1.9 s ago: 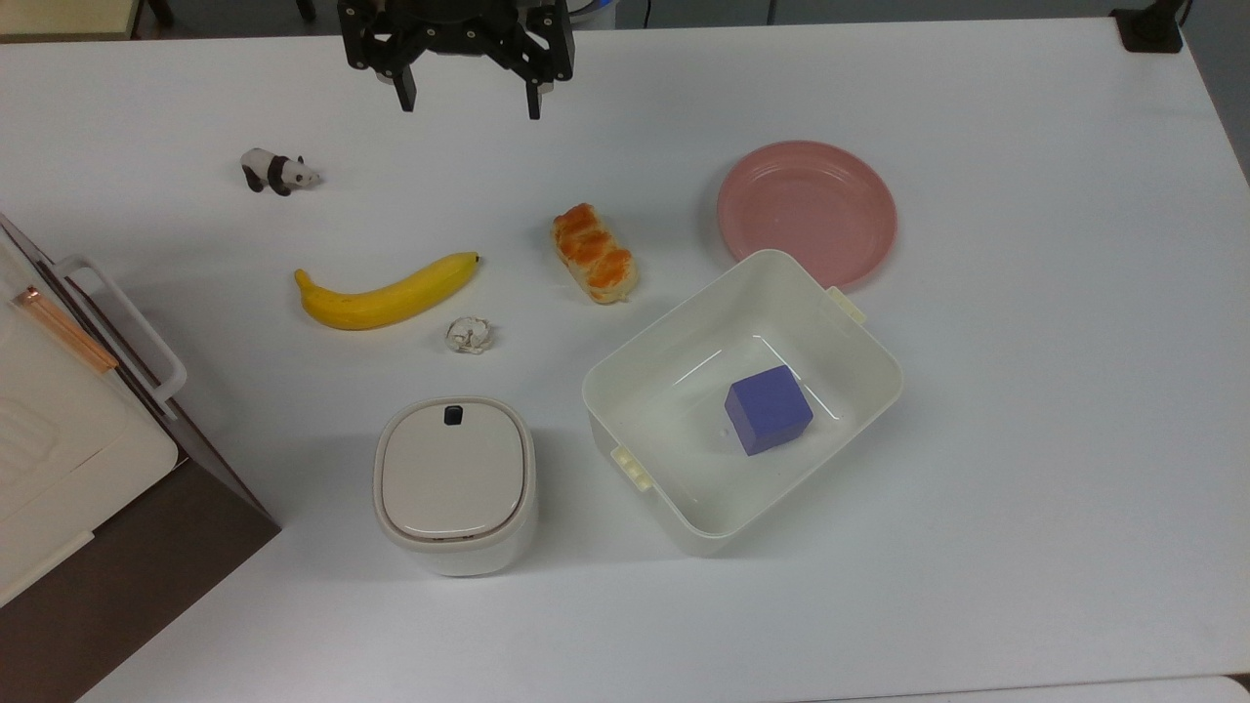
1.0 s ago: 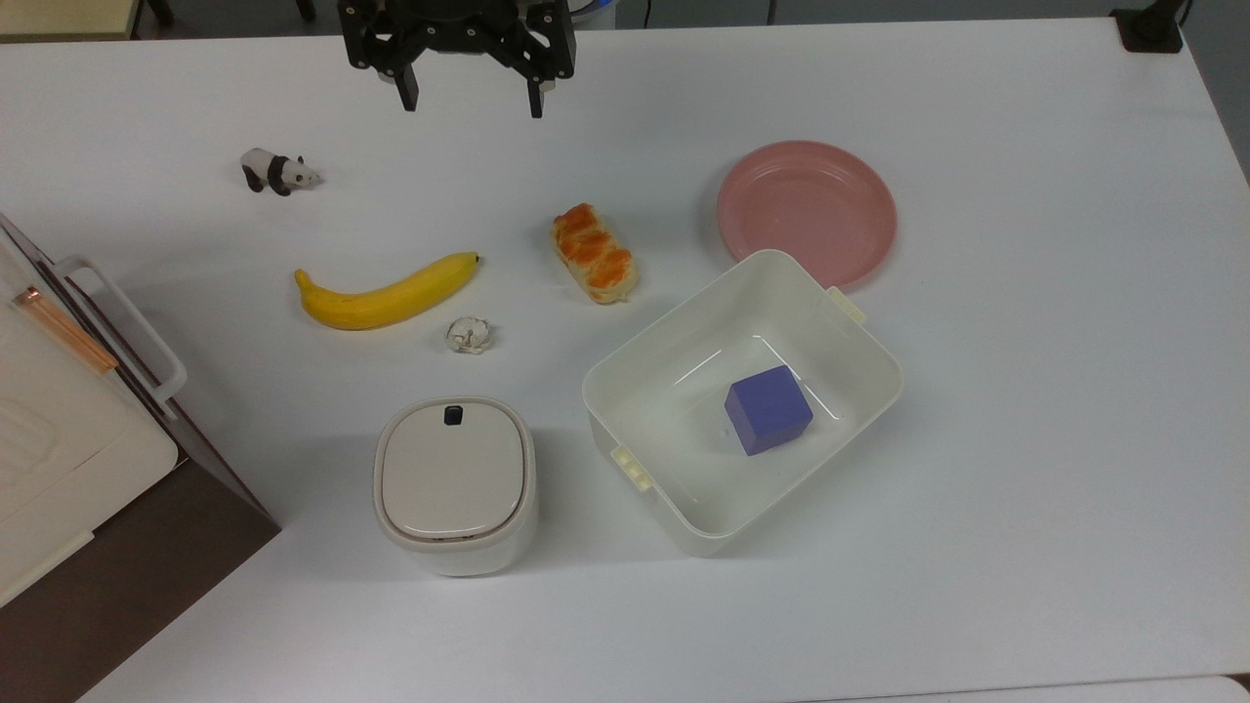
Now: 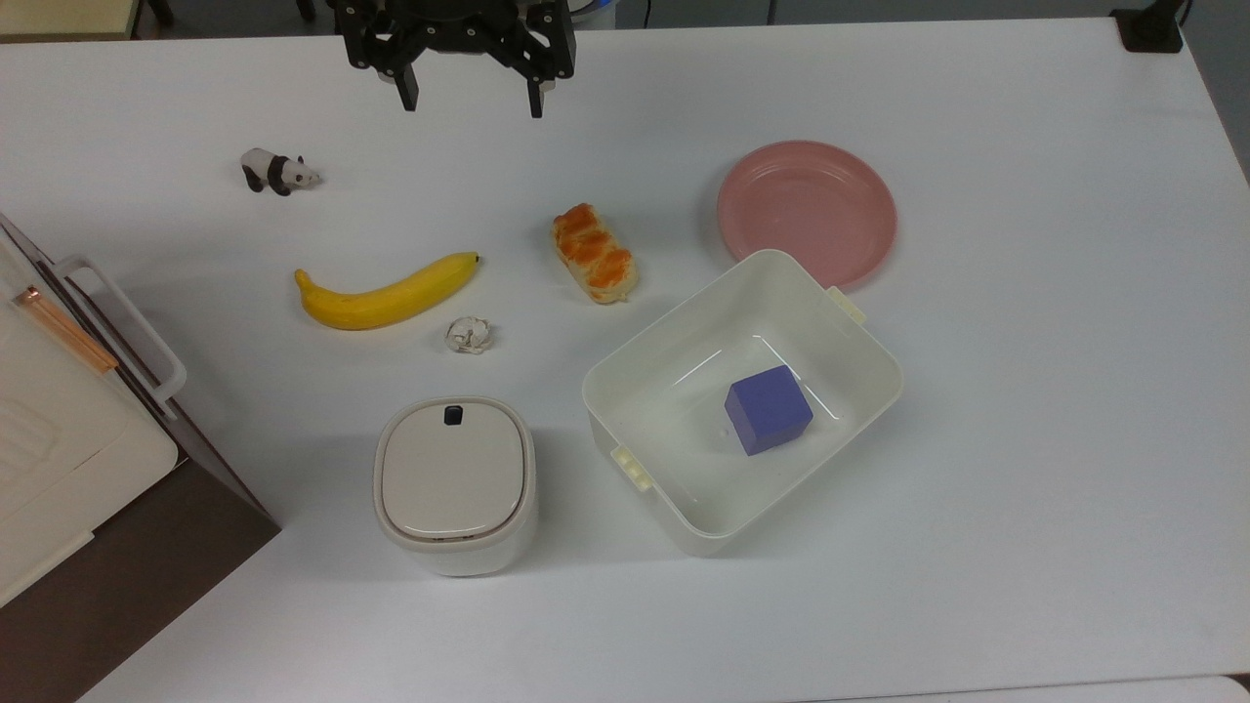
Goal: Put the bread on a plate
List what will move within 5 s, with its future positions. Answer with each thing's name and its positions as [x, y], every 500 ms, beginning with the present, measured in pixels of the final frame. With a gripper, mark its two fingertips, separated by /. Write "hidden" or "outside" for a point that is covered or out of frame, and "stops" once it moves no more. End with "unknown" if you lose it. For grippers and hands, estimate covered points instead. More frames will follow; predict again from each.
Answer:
gripper: [418, 101]/[532, 107] [418, 101]/[530, 106] [417, 101]/[529, 106] [417, 101]/[529, 106] [417, 101]/[529, 105] [426, 103]/[538, 95] [495, 101]/[598, 92] [559, 154]/[651, 143] [579, 159]/[664, 146] [579, 187]/[660, 172] [567, 249]/[645, 233]

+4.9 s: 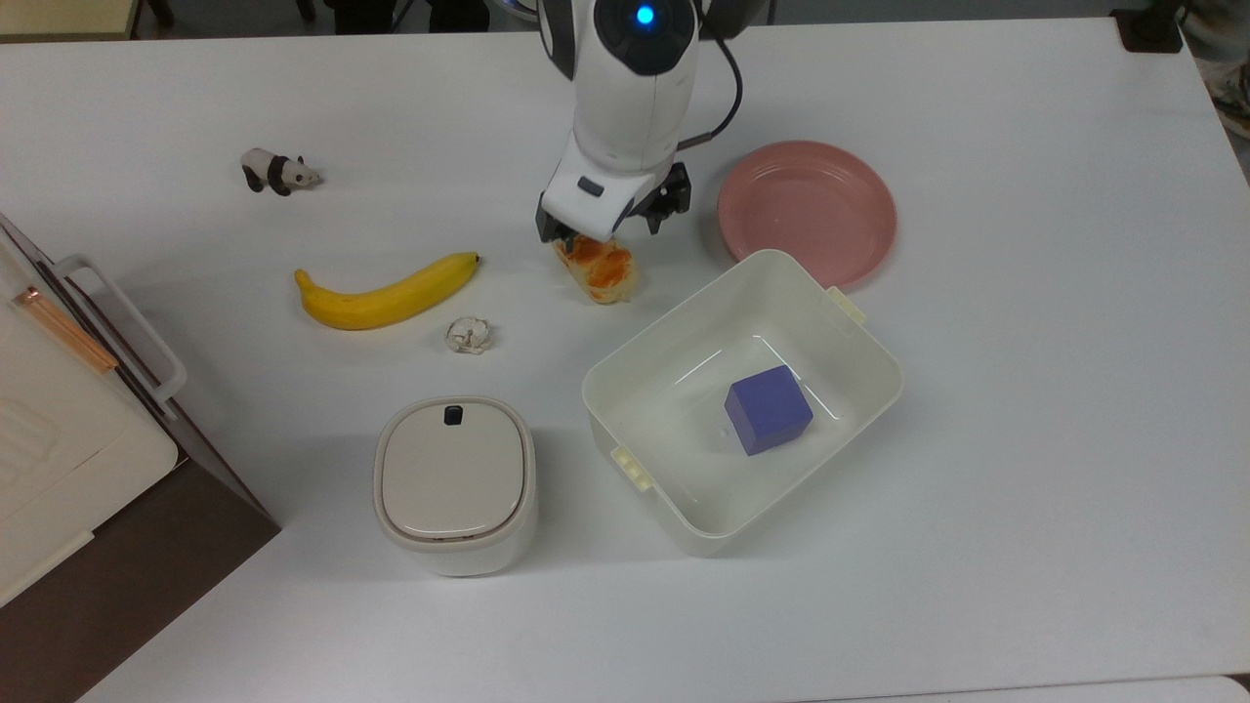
golden bread roll: [594, 254] [594, 254] [594, 254] [590, 255] [625, 210] [707, 168] [783, 159] [796, 191] stops
gripper: [570, 242]/[649, 226] [557, 257]/[636, 242] [549, 263]/[623, 247] [568, 261]/[597, 255] [596, 219]/[620, 213] [702, 160]/[724, 152] [769, 168]/[788, 157] [776, 202]/[820, 176] [767, 210]/[825, 177] [697, 159]/[761, 125] [585, 176]/[664, 151]

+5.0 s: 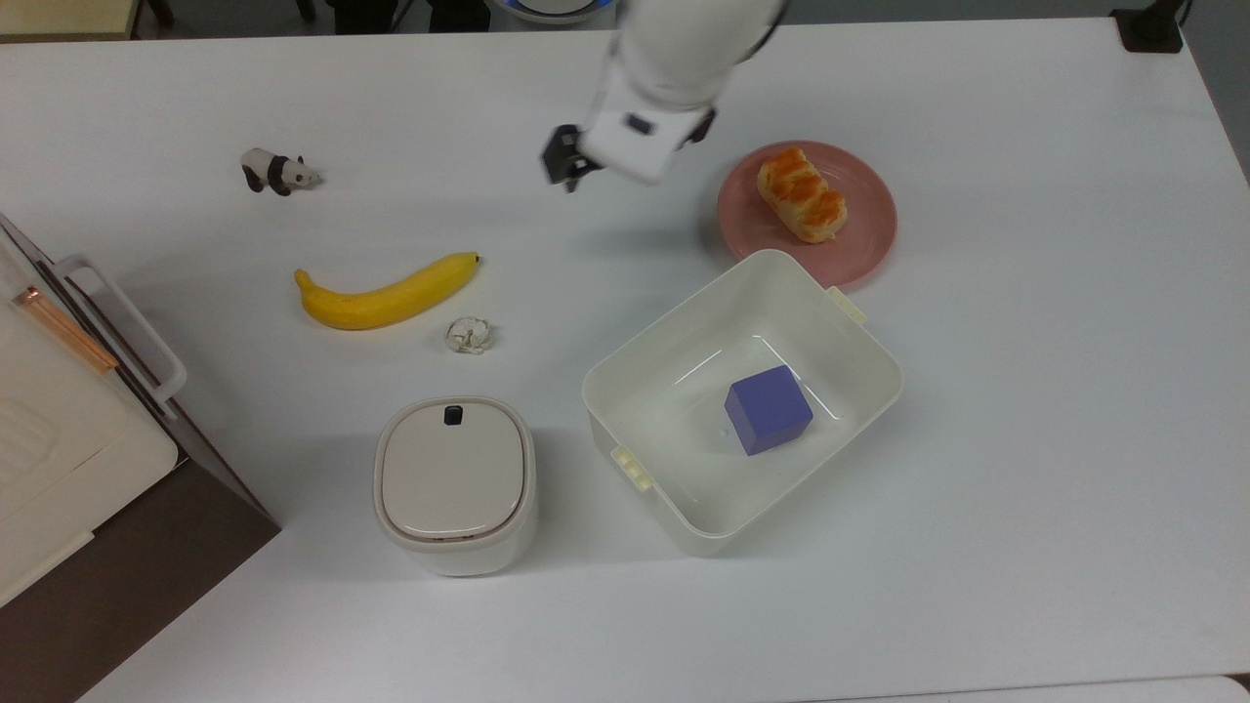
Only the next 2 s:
gripper: [574, 179]/[655, 156] [479, 162]/[582, 153] [415, 131]/[529, 134] [399, 112]/[512, 117] [407, 108]/[519, 118]

